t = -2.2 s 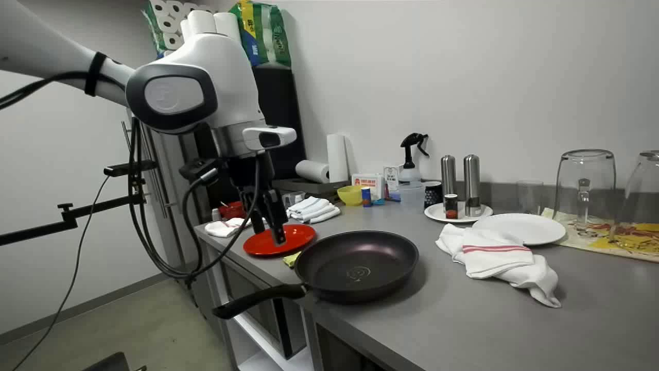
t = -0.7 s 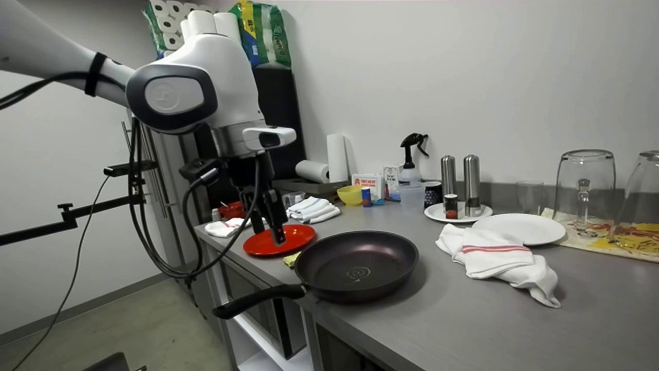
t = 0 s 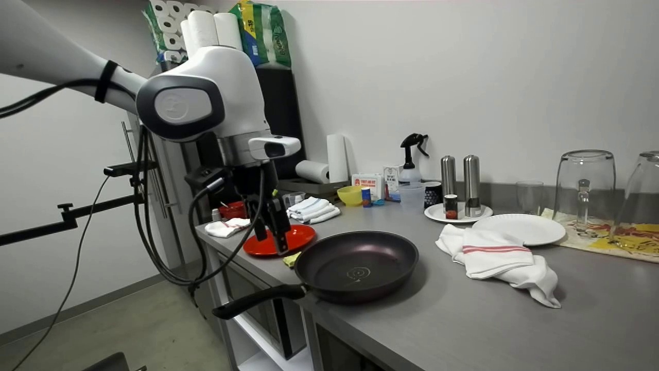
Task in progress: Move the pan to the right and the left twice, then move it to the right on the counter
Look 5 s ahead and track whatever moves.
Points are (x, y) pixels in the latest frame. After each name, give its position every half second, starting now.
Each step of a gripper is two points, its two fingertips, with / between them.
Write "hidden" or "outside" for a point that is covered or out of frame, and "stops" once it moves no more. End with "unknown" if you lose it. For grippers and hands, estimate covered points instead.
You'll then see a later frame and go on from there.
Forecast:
dark frying pan: (344, 270) (344, 270) (344, 270) (344, 270) (344, 270) (344, 270) (344, 270) (344, 270) (342, 269) (346, 264) (360, 252)
gripper: (284, 253)/(265, 241) (279, 271)/(260, 256) (262, 274)/(246, 257) (242, 290)/(227, 270) (231, 295)/(213, 277) (246, 298)/(225, 283) (258, 310)/(236, 295) (259, 314)/(247, 305) (259, 313)/(252, 308) (262, 308)/(255, 303) (289, 257)/(281, 254)

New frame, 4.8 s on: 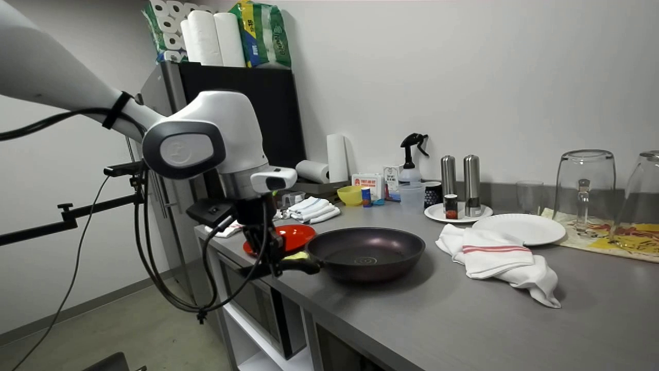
dark frying pan: (354, 257) (367, 246) (375, 247) (387, 249) (410, 257) (452, 280) (486, 297) (512, 310) (525, 319) (536, 328) (543, 334)
white towel with red stripes: (499, 262) (499, 262) (500, 262) (501, 262) (505, 262) (514, 262) stops
gripper: (278, 278)/(271, 274) (295, 244)/(288, 242) (300, 240)/(293, 236) (305, 240)/(298, 235) (317, 245)/(311, 240) (334, 260)/(329, 252) (345, 275)/(341, 265) (355, 298)/(351, 287) (366, 331)/(363, 319) (368, 348)/(366, 335) (370, 349)/(369, 336)

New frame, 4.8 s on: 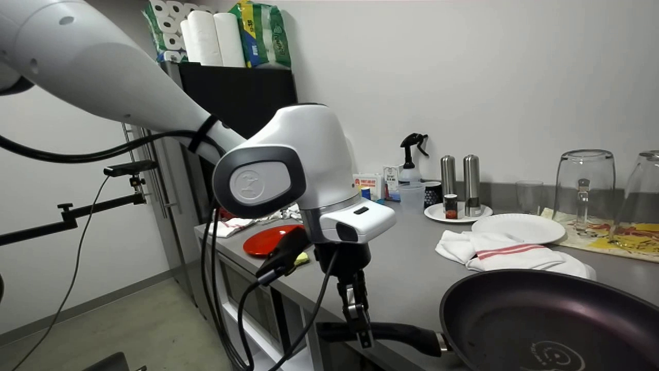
gripper: (369, 349)/(368, 336) (371, 351)/(369, 334) (371, 356)/(369, 323) (379, 322)/(374, 288) (364, 295)/(360, 265) (323, 296)/(325, 266) (315, 301)/(319, 270) (326, 315)/(327, 283) (344, 341)/(342, 305) (362, 348)/(360, 309) (378, 346)/(375, 305)

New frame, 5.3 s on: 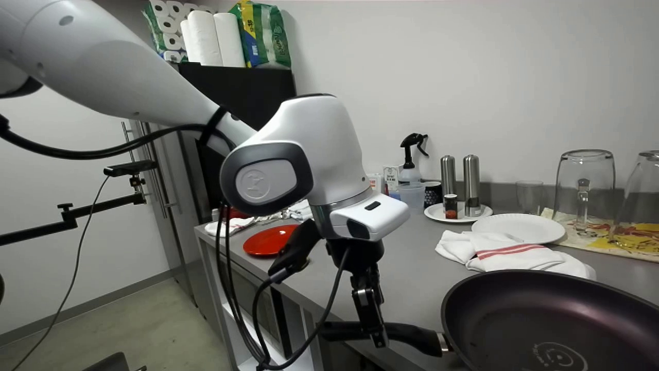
dark frying pan: (545, 335) (545, 335) (545, 335) (545, 335) (544, 333) (542, 328) (534, 313) (511, 292) (461, 269) (413, 251) (387, 243)
white towel with red stripes: (515, 262) (515, 262) (515, 262) (515, 262) (515, 262) (515, 262) (516, 262) (514, 260) (503, 254) (486, 250) (480, 249)
gripper: (383, 348)/(379, 307) (393, 360)/(385, 318) (401, 367)/(388, 324) (402, 358)/(394, 335) (402, 354)/(397, 340) (402, 350)/(397, 336) (404, 302)/(398, 291) (403, 272)/(396, 262) (374, 255)/(368, 248) (335, 240)/(329, 235) (318, 234)/(311, 229)

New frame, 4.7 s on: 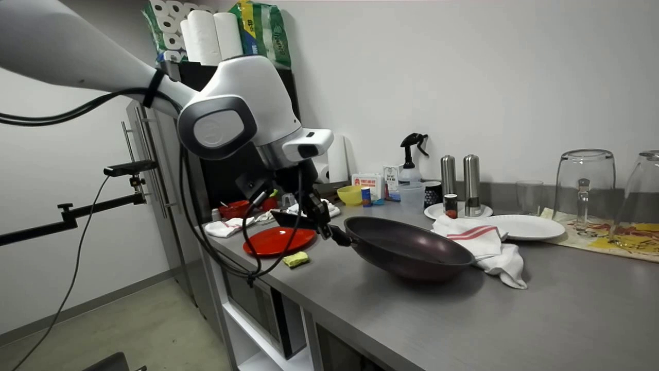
dark frying pan: (397, 246) (382, 241) (367, 236) (352, 233) (350, 243) (347, 250) (347, 251) (351, 250) (360, 249) (367, 248) (369, 248)
gripper: (329, 239)/(323, 234) (313, 229)/(306, 225) (306, 220)/(299, 216) (303, 225)/(296, 221) (297, 252)/(290, 248) (296, 278)/(288, 274) (295, 283)/(287, 279) (300, 278)/(293, 274) (315, 277)/(307, 273) (320, 276)/(312, 273) (326, 276)/(313, 270)

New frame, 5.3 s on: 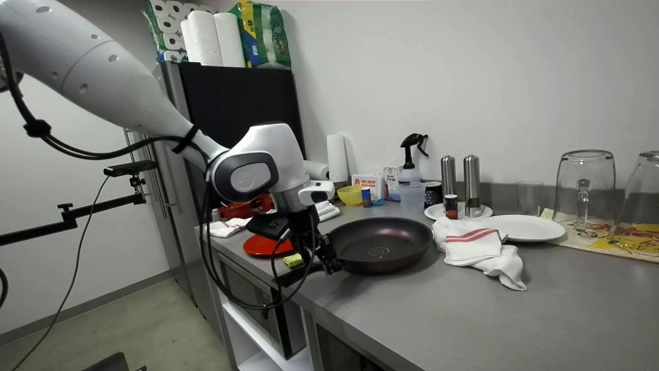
gripper: (330, 275)/(310, 267) (333, 269)/(308, 264) (328, 266)/(303, 263) (336, 261)/(311, 258) (346, 261)/(322, 257) (348, 265)/(324, 261) (343, 272)/(318, 267) (336, 276)/(323, 272) (335, 276)/(324, 273) (335, 272)/(324, 269) (331, 226)/(320, 224)

